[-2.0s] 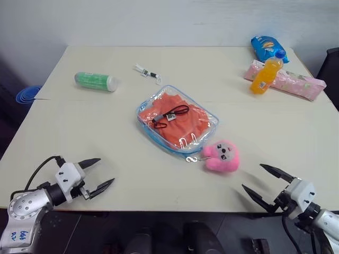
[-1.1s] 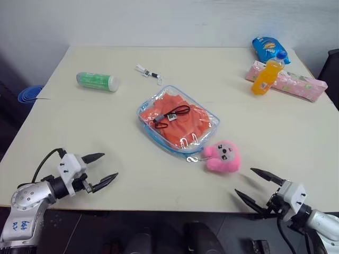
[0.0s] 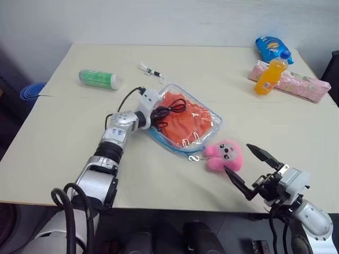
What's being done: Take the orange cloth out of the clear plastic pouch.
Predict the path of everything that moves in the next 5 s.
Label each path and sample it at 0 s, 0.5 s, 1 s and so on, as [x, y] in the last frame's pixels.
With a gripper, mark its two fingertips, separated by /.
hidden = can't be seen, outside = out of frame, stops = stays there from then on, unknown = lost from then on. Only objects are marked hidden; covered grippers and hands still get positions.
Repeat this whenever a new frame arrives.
black cord lanyard: [169, 112] [89, 129] [76, 135] [99, 143] [99, 143] [99, 143] [105, 142] [104, 142] [102, 142] [99, 143] [99, 143]
clear pouch with blue trim: [179, 120] [179, 120] [179, 120] [179, 120] [181, 119] [188, 120] [203, 143] [205, 141] [201, 137] [197, 132] [198, 133]
orange cloth: [176, 120] [176, 120] [176, 120] [176, 120] [179, 118] [186, 118] [201, 141] [202, 139] [198, 135] [194, 131] [196, 132]
pink plush keychain: [224, 157] [224, 157] [224, 157] [224, 157] [224, 157] [231, 158] [252, 175] [252, 177] [248, 173] [243, 169] [246, 169]
left gripper: [169, 110]/[170, 112] [89, 124]/[90, 127] [55, 126]/[71, 139] [104, 100]/[116, 122] [148, 108]/[150, 119] [153, 118]/[153, 122] [164, 147]/[164, 150] [168, 151]/[171, 156] [164, 146]/[173, 156] [161, 141]/[174, 156] [153, 145]/[159, 168]
right gripper: [246, 144]/[224, 166] [217, 137]/[200, 164] [220, 146]/[206, 174] [242, 157]/[223, 183] [243, 154]/[222, 179] [251, 158]/[229, 181] [281, 169]/[256, 191] [286, 170]/[261, 193] [282, 169]/[259, 192] [278, 168]/[256, 190] [268, 166]/[254, 182]

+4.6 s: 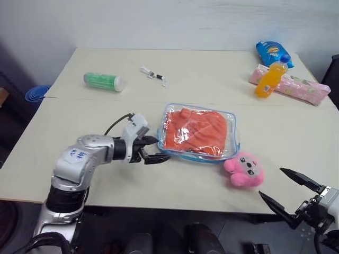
clear pouch with blue trim: [199, 133] [198, 133] [197, 133] [196, 133] [195, 132] [194, 132] [193, 131] [193, 131] [196, 133] [201, 135] [204, 138]
orange cloth: [196, 132] [196, 132] [195, 132] [194, 132] [193, 131] [192, 131] [192, 130] [192, 130] [195, 132] [199, 135] [202, 139]
pink plush keychain: [245, 170] [246, 169] [240, 168] [213, 172] [211, 173] [208, 174] [210, 174] [214, 173] [206, 168] [166, 150] [135, 135]
left gripper: [159, 140]/[171, 157] [152, 147]/[155, 170] [147, 152]/[144, 180] [152, 152]/[150, 180] [153, 153]/[151, 181] [154, 154]/[152, 181] [171, 154]/[171, 180] [216, 158]/[219, 180] [209, 166]/[210, 169] [168, 148]/[169, 150] [135, 132]/[135, 139]
right gripper: [280, 168]/[258, 191] [266, 166]/[252, 179] [247, 164]/[240, 171] [219, 164]/[214, 173] [220, 159]/[218, 168] [221, 154]/[222, 163] [222, 153]/[223, 157] [221, 153]/[223, 156] [226, 156]/[227, 158] [236, 155]/[238, 158] [248, 159]/[250, 167]

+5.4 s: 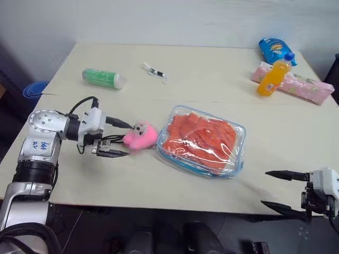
clear pouch with blue trim: [201, 141] [201, 141] [202, 141] [204, 138] [208, 135] [206, 133] [205, 132] [205, 133] [205, 133] [211, 133] [215, 131]
orange cloth: [200, 141] [200, 141] [201, 140] [203, 135] [204, 132] [201, 130] [199, 130] [200, 130] [200, 130] [204, 138] [213, 160]
left gripper: [133, 128]/[130, 154] [174, 138]/[168, 162] [177, 147]/[173, 155] [183, 134]/[183, 137] [187, 137]/[187, 139] [188, 139]/[188, 141] [190, 143]/[190, 146] [193, 145]/[192, 150] [193, 141]/[193, 143] [193, 131]/[193, 133] [193, 129]/[193, 131]
right gripper: [265, 173]/[261, 201] [240, 169]/[228, 200] [238, 173]/[224, 202] [213, 168]/[203, 198] [204, 144]/[189, 160] [206, 135]/[189, 150] [208, 130]/[189, 144] [208, 130]/[189, 145] [205, 135]/[192, 145] [202, 149]/[198, 153] [217, 162]/[211, 167]

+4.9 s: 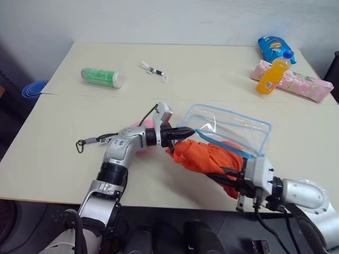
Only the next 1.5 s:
clear pouch with blue trim: [222, 135] [193, 122] [190, 125] [187, 125]
orange cloth: [212, 163] [234, 141] [304, 113] [280, 157]
pink plush keychain: [145, 137] [145, 138] [135, 141] [132, 142]
left gripper: [195, 130]/[195, 132] [184, 127]/[184, 130] [170, 133]/[171, 138] [163, 135]/[165, 152]
right gripper: [210, 167]/[204, 173] [253, 139]/[251, 141] [317, 122]/[313, 127] [290, 169]/[276, 180]

